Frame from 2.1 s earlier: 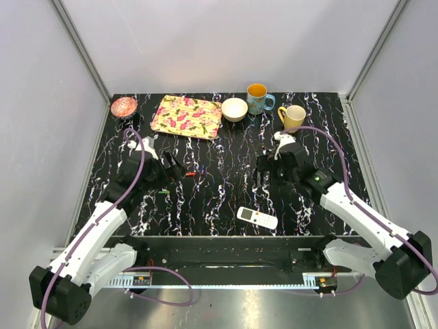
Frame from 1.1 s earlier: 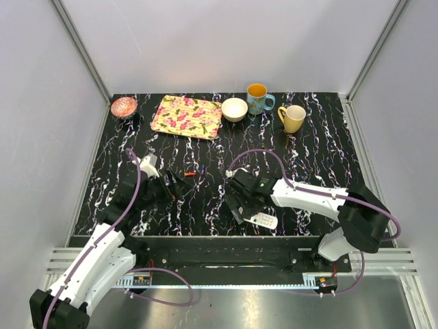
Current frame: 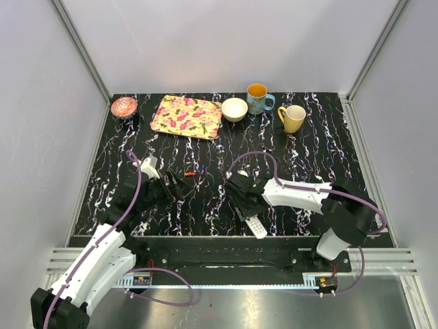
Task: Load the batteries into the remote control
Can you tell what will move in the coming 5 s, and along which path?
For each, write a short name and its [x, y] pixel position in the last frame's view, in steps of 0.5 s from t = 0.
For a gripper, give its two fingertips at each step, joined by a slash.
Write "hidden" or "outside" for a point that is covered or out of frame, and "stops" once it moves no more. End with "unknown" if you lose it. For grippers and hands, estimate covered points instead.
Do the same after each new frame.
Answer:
white remote control: [250, 221] [232, 191] [228, 181] [226, 181] [227, 180] [227, 180] [223, 178] [213, 165] [216, 164] stops
left gripper: [185, 196]/[193, 186] [183, 197]/[191, 188] [178, 194]/[186, 185] [196, 186]/[204, 178] [225, 176]/[233, 171] [223, 175]/[237, 174] [219, 176]/[231, 175] [214, 168]/[220, 160] [218, 165]/[220, 160] stops
right gripper: [242, 221]/[253, 213] [223, 187]/[238, 185] [219, 173]/[235, 171] [233, 171]/[247, 170] [264, 177]/[273, 177] [268, 179]/[278, 180] [267, 183]/[277, 184] [262, 184]/[271, 187] [226, 179]/[231, 173] [218, 180]/[223, 174] [214, 180]/[221, 175]

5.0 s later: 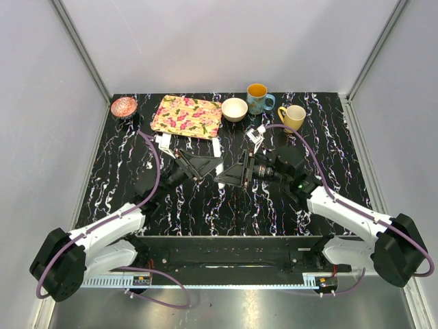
white remote control: [218, 163] [225, 162] [233, 164] [239, 169] [240, 169] [241, 169] [225, 169] [209, 168] [203, 168] [197, 167] [194, 167]
left gripper: [220, 164]/[223, 159] [217, 159]/[222, 153] [219, 159]/[226, 151] [231, 164]/[238, 157] [237, 165]/[243, 158] [240, 165]/[246, 158] [225, 164]/[230, 157] [209, 164]/[214, 157] [202, 165]/[206, 158] [195, 166]/[199, 158] [192, 165]/[196, 157]
right gripper: [214, 180]/[220, 175] [222, 179]/[229, 174] [230, 181]/[239, 176] [237, 186]/[247, 184] [237, 186]/[247, 184] [237, 186]/[247, 183] [236, 182]/[245, 178] [229, 179]/[236, 174] [218, 177]/[224, 173] [207, 175]/[213, 171] [204, 176]/[209, 172]

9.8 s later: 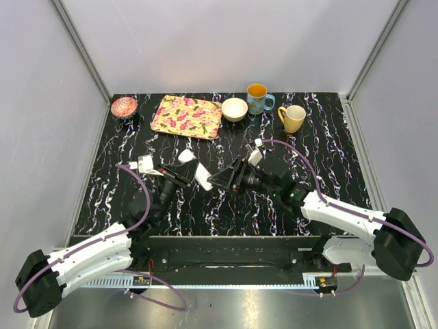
white remote control: [196, 170] [197, 171] [198, 173] [198, 174] [199, 175] [201, 175] [201, 175] [202, 176] [206, 178] [209, 181] [210, 183]
left gripper: [195, 167]/[198, 159] [196, 168]/[199, 160] [196, 169]/[200, 162] [197, 170]/[201, 163] [198, 170]/[202, 164] [199, 171]/[203, 164] [200, 171]/[203, 164] [200, 171]/[204, 164] [203, 173]/[207, 166] [206, 175]/[211, 168] [206, 177]/[211, 171]
right gripper: [207, 180]/[211, 176] [207, 182]/[211, 178] [209, 183]/[213, 179] [209, 183]/[214, 179] [210, 183]/[214, 179] [210, 183]/[214, 179] [209, 183]/[214, 178] [210, 183]/[214, 178] [219, 184]/[219, 177] [230, 189]/[226, 179] [224, 198]/[219, 187]

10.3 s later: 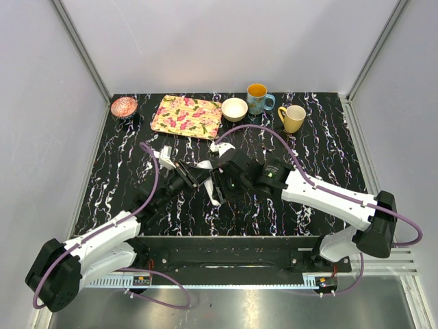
right gripper: [222, 203]/[216, 192] [231, 199]/[226, 188] [238, 201]/[232, 188] [239, 205]/[232, 191] [227, 207]/[220, 193] [216, 204]/[211, 191] stops

